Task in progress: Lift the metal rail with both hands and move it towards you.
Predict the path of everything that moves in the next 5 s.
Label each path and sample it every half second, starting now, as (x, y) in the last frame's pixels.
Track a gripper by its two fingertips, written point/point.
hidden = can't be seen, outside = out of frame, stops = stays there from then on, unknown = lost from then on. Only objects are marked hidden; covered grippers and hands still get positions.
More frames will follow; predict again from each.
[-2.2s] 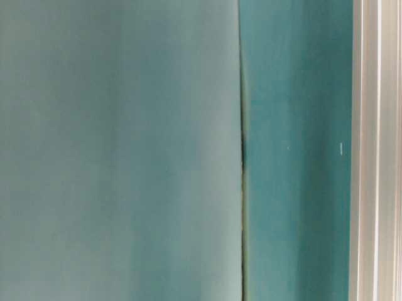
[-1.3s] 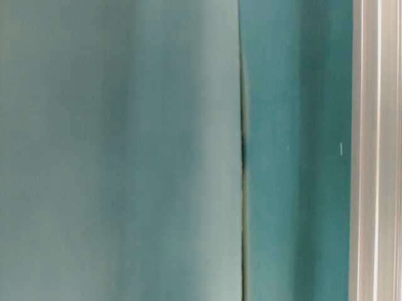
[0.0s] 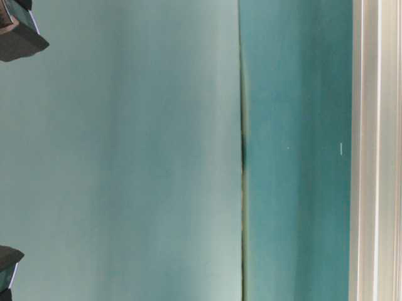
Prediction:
aluminium rail: (386, 150) (386, 150) (386, 150) (386, 150) (386, 150) (386, 150) (385, 150) (384, 150) (273, 152) hidden hidden

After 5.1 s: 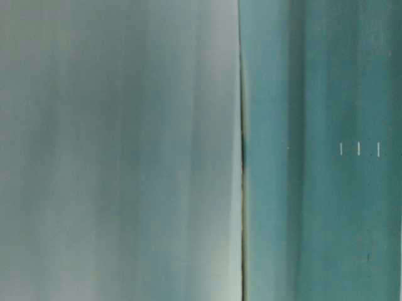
aluminium rail: hidden hidden hidden hidden (143, 151) (261, 153) (319, 153) (347, 151) (353, 151) (355, 152) (356, 152)

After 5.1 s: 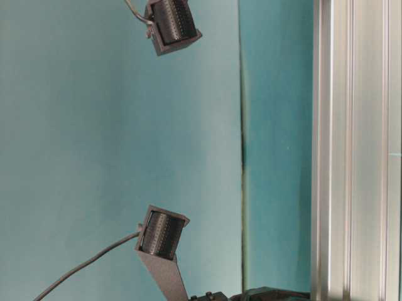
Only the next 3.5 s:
left gripper: (361, 300)/(384, 300) (361, 296)/(388, 300) (360, 290)/(390, 300) (358, 284)/(390, 300) (304, 281)/(330, 299) (179, 277)/(184, 285) (83, 280)/(89, 286) outside

